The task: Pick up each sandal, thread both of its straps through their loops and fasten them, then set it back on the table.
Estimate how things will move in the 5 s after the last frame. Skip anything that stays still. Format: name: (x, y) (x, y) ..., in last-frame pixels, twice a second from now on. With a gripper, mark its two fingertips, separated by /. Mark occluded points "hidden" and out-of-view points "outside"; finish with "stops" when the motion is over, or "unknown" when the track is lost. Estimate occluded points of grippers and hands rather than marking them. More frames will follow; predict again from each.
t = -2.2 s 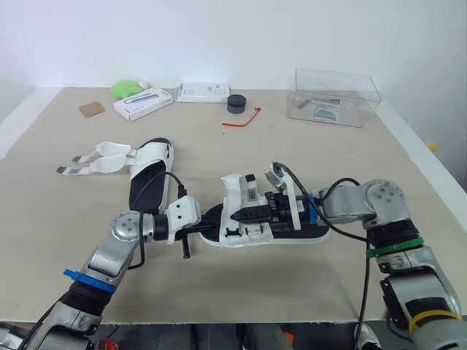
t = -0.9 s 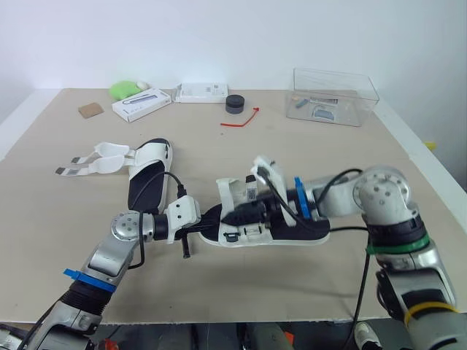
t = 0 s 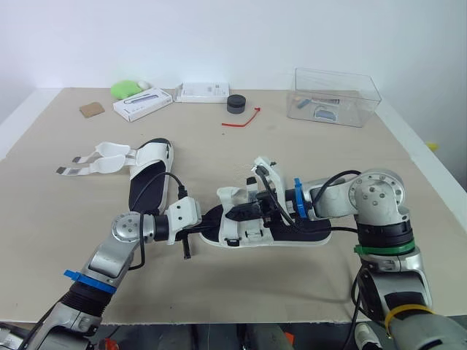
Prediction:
right gripper: (225, 215)/(228, 216) (220, 213)/(223, 214) (220, 216)/(224, 216) (223, 232)/(227, 230) (224, 229)/(235, 211) (239, 275)/(249, 252) (240, 276)/(248, 260) (241, 277)/(246, 268) (242, 279)/(245, 276) (250, 271)/(248, 249) (257, 263)/(250, 221)

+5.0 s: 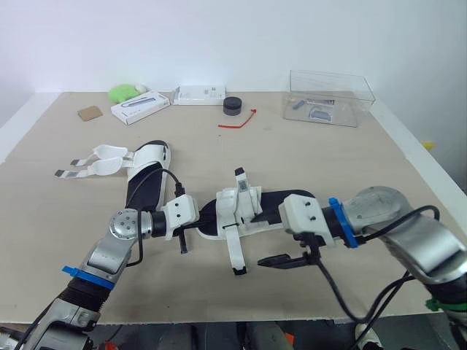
right gripper: (257, 263)/(250, 221) (240, 255)/(242, 237) (222, 246)/(235, 253) (223, 246)/(230, 251) (219, 233)/(222, 237) (217, 204)/(221, 201) (224, 199)/(231, 176) (214, 192)/(220, 174) (211, 188)/(213, 177) (232, 193)/(233, 179) (269, 206)/(271, 181)

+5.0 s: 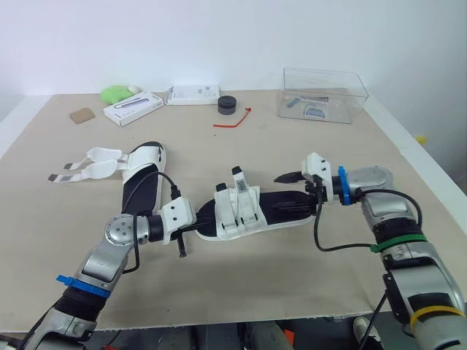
white and black strapped sandal: (252, 209) (250, 213) (260, 203) (276, 187) (293, 171) (292, 173) (288, 177) stops
left gripper: (210, 220)/(211, 225) (207, 220)/(208, 225) (207, 213)/(210, 226) (207, 203)/(215, 227) (207, 193)/(219, 229) (207, 191)/(221, 227) (207, 191)/(222, 225) (179, 177)/(202, 200) (146, 161)/(179, 171) (141, 154)/(161, 157) (158, 167)/(166, 171)
right gripper: (271, 206)/(274, 181) (253, 203)/(253, 188) (260, 193)/(260, 183) (278, 181)/(280, 172) (297, 168)/(301, 161) (288, 181)/(296, 164) (276, 198)/(287, 169) (252, 201)/(258, 169) (227, 202)/(226, 169) (218, 185)/(223, 158) (219, 176)/(227, 153)

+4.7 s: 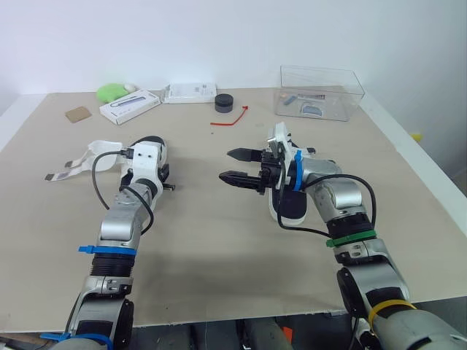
white and black strapped sandal: (134, 171) (147, 178) (180, 220) (190, 227) (191, 224) (190, 222) stops
left gripper: (144, 153)/(155, 155) (165, 174)/(171, 179) (189, 231)/(195, 241) (191, 241)/(197, 257) (183, 235)/(193, 265) (177, 231)/(189, 273) (175, 207)/(189, 241) (178, 189)/(188, 205) (189, 175)/(194, 174) (194, 159)/(197, 157) (195, 165)/(197, 163)
right gripper: (218, 176)/(227, 153) (220, 176)/(228, 153) (230, 180)/(236, 155) (234, 186)/(239, 160) (237, 198)/(242, 179) (234, 220)/(236, 217) (228, 230)/(230, 226) (226, 227)/(228, 223) (226, 225)/(228, 221) stops

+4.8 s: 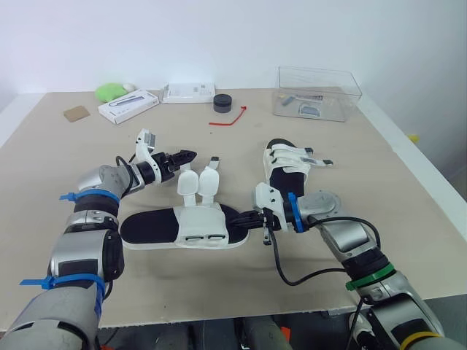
left gripper: (195, 155)/(197, 153) (194, 180)/(197, 178) (193, 205)/(197, 202) (190, 225)/(192, 224) (174, 220)/(167, 238) (181, 243)/(180, 259) (188, 249)/(194, 257) (186, 232)/(191, 235) (185, 215)/(188, 213) (191, 220)/(194, 218) (194, 224)/(197, 223)

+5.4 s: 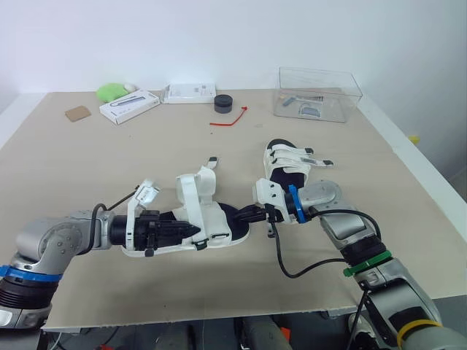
left gripper: (198, 230)/(201, 230) (202, 239)/(206, 239) (203, 230)/(207, 231) (205, 221)/(208, 222) (185, 230)/(188, 238) (182, 246)/(185, 257) (200, 255)/(204, 262) (196, 251)/(201, 258) (188, 242)/(194, 254) (192, 249)/(200, 259) (194, 286)/(198, 289)

